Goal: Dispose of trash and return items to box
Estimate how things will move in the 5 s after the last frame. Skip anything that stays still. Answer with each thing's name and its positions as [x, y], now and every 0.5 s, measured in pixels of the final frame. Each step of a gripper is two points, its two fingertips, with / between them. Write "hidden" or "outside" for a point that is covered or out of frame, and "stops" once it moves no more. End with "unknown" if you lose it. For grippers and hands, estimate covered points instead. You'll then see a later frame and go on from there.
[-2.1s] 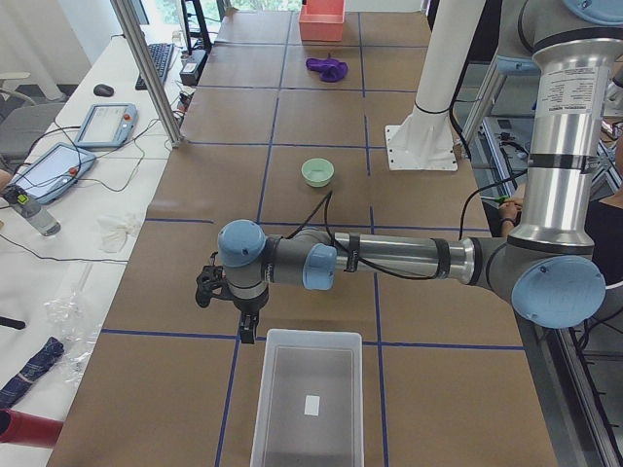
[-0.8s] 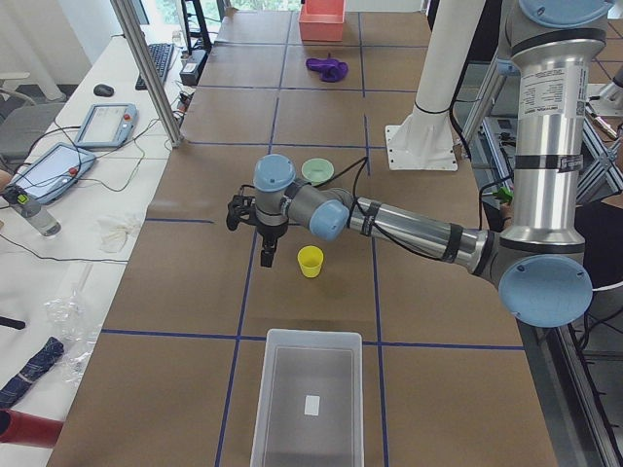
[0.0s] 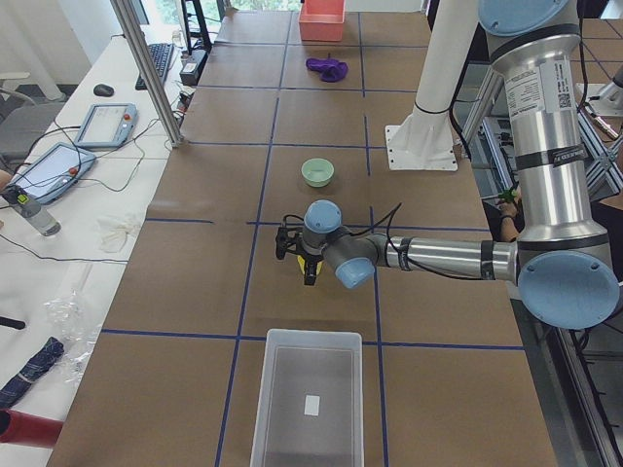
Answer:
yellow cup: [311, 262] [311, 261] [311, 260] [311, 260] [314, 249] [303, 247] [283, 251] [263, 256] [251, 273] [256, 295] [268, 320]
robot's left gripper: [307, 280]/[309, 253] [308, 284]/[310, 259] [308, 278]/[309, 265] [310, 266]/[310, 265] [316, 255]/[316, 254] [306, 252]/[306, 252] [291, 257]/[291, 256] [257, 262]/[257, 261] [241, 281]/[242, 280] [240, 298]/[240, 297] [245, 324]/[246, 323]
robot's right gripper: [304, 5]/outside [304, 5]/outside [304, 5]/outside [303, 6]/outside [301, 11]/[301, 4] [302, 24]/[304, 17] [310, 44]/[312, 38] [325, 65]/[326, 57] [332, 76]/[331, 66] [334, 75]/[334, 70] [334, 68]/[334, 67]

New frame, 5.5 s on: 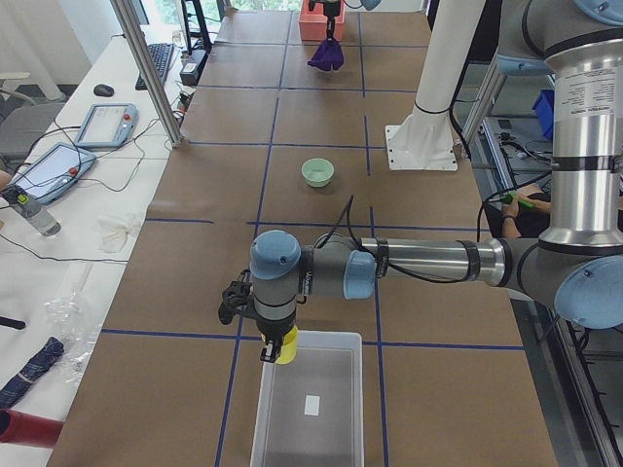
yellow cup: [280, 344] [302, 352] [321, 359] stops
purple cloth: [327, 56] [323, 46] [318, 36] [312, 27] [310, 20] [309, 14] [308, 7] [311, 1] [315, 3] [318, 8] [320, 12]
robot's left gripper: [276, 353]/[276, 352] [307, 372]/[307, 371] [316, 370]/[317, 369] [319, 370]/[319, 369] [308, 373]/[315, 353] [285, 344]/[301, 313] [266, 293]/[277, 262] [268, 238]/[275, 211] [288, 214]/[291, 189] [300, 206]/[301, 182] [315, 196]/[314, 174]
robot's right gripper: [331, 48]/[331, 47] [325, 35]/[325, 34] [322, 26]/[323, 26] [317, 17]/[318, 17] [315, 13]/[315, 12] [314, 9]/[314, 9] outside outside outside outside outside

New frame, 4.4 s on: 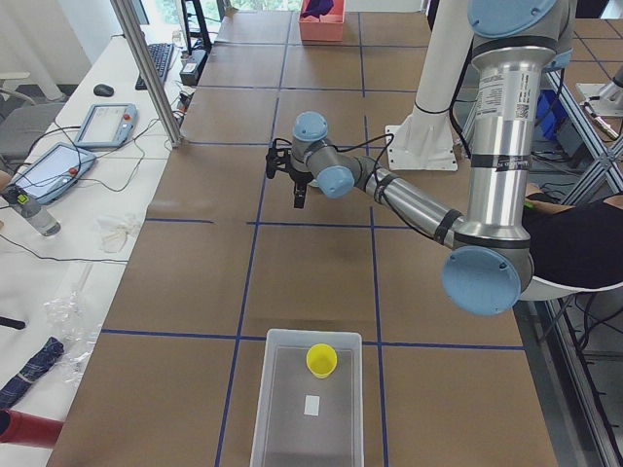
light green bowl: [317, 172] [317, 172] [317, 172] [317, 172] [317, 170] [316, 164] [315, 158] [305, 161] [290, 167] [275, 200] [261, 263]
purple cloth: [317, 7] [319, 12] [321, 16] stops
robot's left gripper: [297, 207]/[300, 183] [312, 199]/[312, 176] [323, 186]/[321, 165] [321, 188]/[318, 169] [321, 192]/[319, 175] [320, 189]/[319, 185] [320, 177]/[320, 177] [307, 168]/[307, 168] [292, 174]/[292, 174] [271, 204]/[271, 204] [240, 267]/[240, 266]
robot's right gripper: outside outside outside [309, 3]/outside [308, 5]/outside [308, 4]/outside [309, 5]/outside [313, 8]/[314, 2] stops

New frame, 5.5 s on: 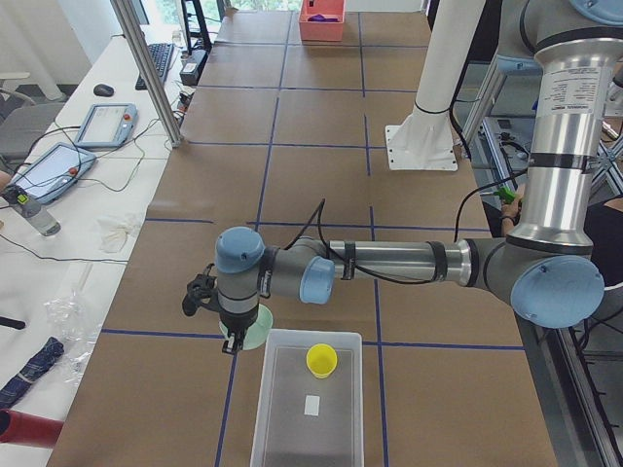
light green bowl: [246, 326] [279, 378] [301, 418] [303, 434] [304, 443] stops
robot's left gripper: [239, 345]/[240, 344] [279, 407]/[279, 406] [294, 443]/[294, 442] [289, 455]/[296, 430] [262, 416]/[272, 376] [260, 360]/[265, 321] [262, 326]/[266, 291] [267, 334]/[271, 299] stops

